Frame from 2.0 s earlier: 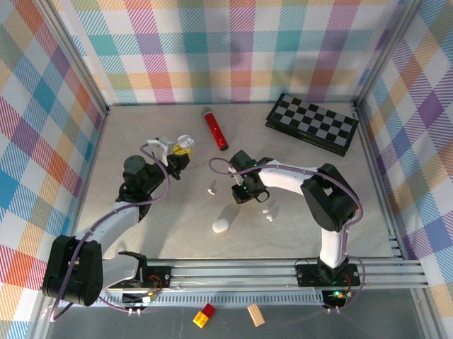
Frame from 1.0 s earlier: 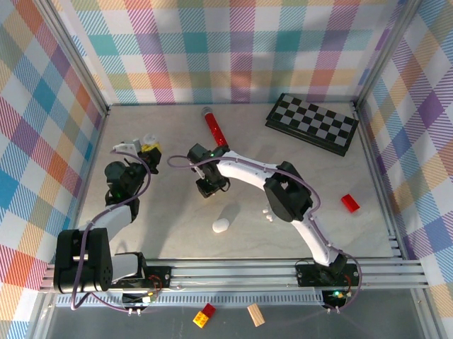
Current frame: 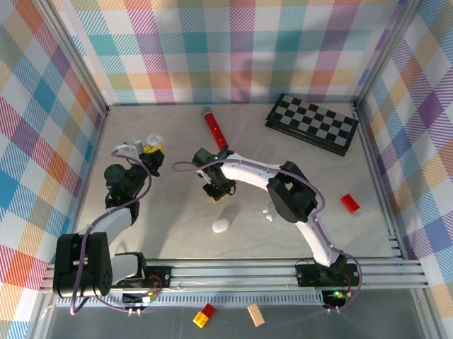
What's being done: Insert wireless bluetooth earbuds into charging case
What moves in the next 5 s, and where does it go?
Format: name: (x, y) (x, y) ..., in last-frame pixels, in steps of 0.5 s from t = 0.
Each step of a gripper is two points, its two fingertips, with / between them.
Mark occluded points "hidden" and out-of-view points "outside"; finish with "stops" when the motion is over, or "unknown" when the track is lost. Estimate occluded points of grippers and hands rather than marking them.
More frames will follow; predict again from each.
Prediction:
small round white charging case: (155, 141) (164, 145) (173, 149) (179, 153) (180, 154) (181, 155) (182, 156) (195, 156) (215, 156) (236, 156) (240, 157)
robot's left gripper: (159, 143)/(162, 144) (179, 148)/(182, 149) (184, 156)/(186, 157) (181, 157)/(184, 158) (181, 158)/(184, 159) (181, 158)/(184, 160) (182, 159)/(185, 160) (196, 163)/(199, 165) (226, 163)/(228, 165) (241, 160)/(243, 163) (242, 161)/(244, 164)
robot's right gripper: (218, 193)/(220, 191) (244, 204)/(247, 202) (244, 202)/(254, 196) (246, 206)/(255, 200) (248, 207)/(254, 202) (249, 207)/(253, 204) (249, 205)/(252, 203) (248, 188)/(252, 187) (250, 164)/(253, 163) (247, 152)/(250, 153) (245, 150)/(247, 151)

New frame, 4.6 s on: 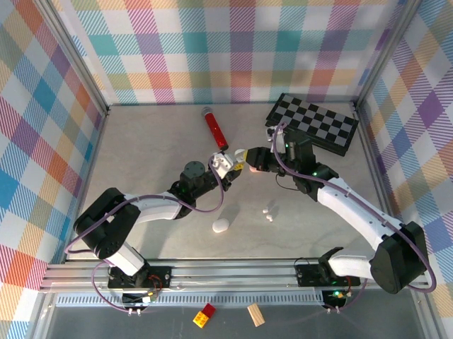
robot's right gripper: (247, 151)/(249, 151) (244, 150)/(247, 151) (244, 150)/(246, 151) (244, 152)/(248, 153) (246, 154)/(253, 157) (252, 152)/(260, 154) (252, 155)/(260, 158) (253, 155)/(261, 156) (251, 155)/(259, 156) (248, 157)/(256, 158) (246, 158)/(254, 160)

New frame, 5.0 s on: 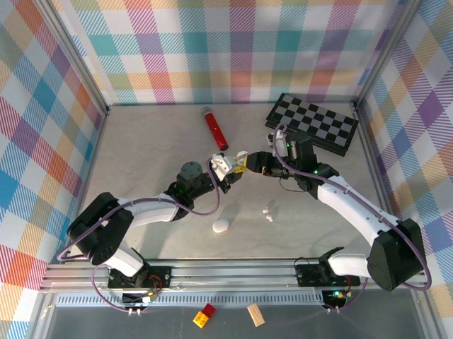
small round white charging case: (241, 157) (242, 160) (244, 168) (246, 175) (248, 183) (248, 182) (255, 175) (268, 163) (272, 168) (275, 171) (275, 171)
robot's left gripper: (244, 162)/(246, 165) (243, 163)/(244, 166) (241, 166)/(243, 169) (246, 171)/(247, 175) (246, 183)/(247, 187) (247, 184)/(247, 188) (245, 176)/(247, 191) (231, 170)/(241, 196) (231, 180)/(240, 205) (222, 184)/(235, 206) (220, 211)/(229, 232)
robot's right gripper: (246, 158)/(254, 160) (245, 145)/(257, 147) (244, 152)/(256, 155) (251, 161)/(265, 152) (255, 181)/(260, 165) (251, 183)/(253, 175) (253, 180)/(254, 176) (271, 161)/(274, 160) (275, 166)/(277, 168) (275, 163)/(286, 171) (287, 155)/(303, 163)

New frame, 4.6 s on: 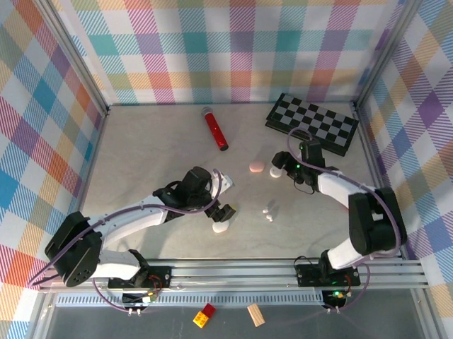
white oval charging case: (221, 225) hidden hidden hidden (243, 198) (243, 198) (245, 196) (246, 194) (249, 186) (253, 171) (253, 166)
robot's left gripper: (221, 187)/(234, 209) (221, 212)/(229, 232) (219, 219)/(223, 232) (221, 220)/(223, 228) (238, 199)/(241, 208) (244, 192)/(246, 201) (244, 194)/(246, 203) (244, 194)/(246, 203) (239, 177)/(249, 199) (226, 158)/(239, 174) (244, 154)/(251, 174)
robot's right gripper: (278, 159)/(291, 168) (288, 157)/(303, 166) (288, 159)/(303, 167) (288, 159)/(304, 167) (268, 172)/(279, 176) (250, 191)/(258, 194) (247, 192)/(252, 194) (247, 192)/(249, 192) (254, 179)/(256, 181) (261, 163)/(262, 165) (264, 156)/(263, 158)

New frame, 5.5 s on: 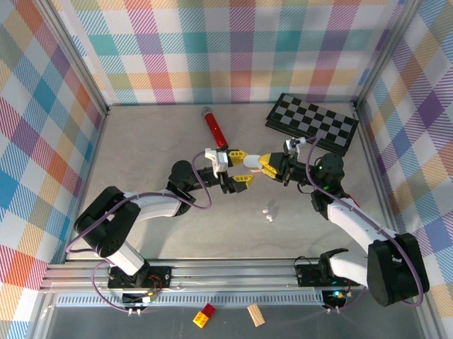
white oval charging case: (253, 162) (250, 163) (249, 164) (249, 165) (249, 168) (249, 170) (249, 171) (248, 171) (247, 172) (245, 172) (240, 172)
robot's left gripper: (251, 157)/(255, 176) (252, 160)/(256, 176) (252, 161)/(255, 174) (252, 162)/(255, 173) (253, 165)/(255, 174) (251, 169)/(253, 179) (251, 171)/(253, 180) (251, 172)/(252, 181) (250, 174)/(251, 183) (246, 173)/(248, 182) (241, 173)/(243, 182)
robot's right gripper: (262, 156)/(261, 159) (259, 156)/(258, 159) (258, 157)/(257, 159) (258, 157)/(257, 159) (258, 155)/(257, 162) (260, 150)/(268, 151) (247, 179)/(261, 165) (251, 171)/(268, 158) (253, 164)/(272, 151) (262, 165)/(281, 153) (280, 186)/(293, 193)

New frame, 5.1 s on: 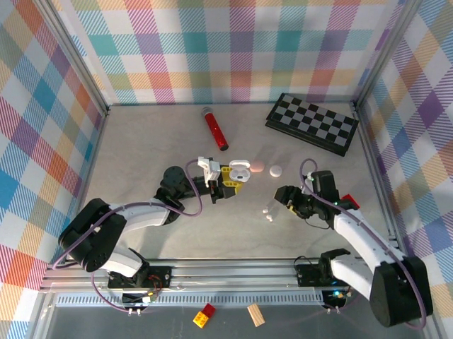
white rounded earbud: (270, 218) (270, 218) (269, 218) (268, 221) (265, 222) (265, 221) (264, 221) (264, 221) (263, 222) (262, 222) (260, 223)
robot's right gripper: (277, 194)/(288, 202) (266, 197)/(277, 203) (260, 206)/(272, 211) (260, 214)/(271, 219) (261, 215)/(269, 219) (262, 215)/(269, 218) (261, 212)/(270, 215) (260, 210)/(268, 212) (258, 212)/(266, 214) (258, 215)/(265, 217) (257, 218)/(262, 219)

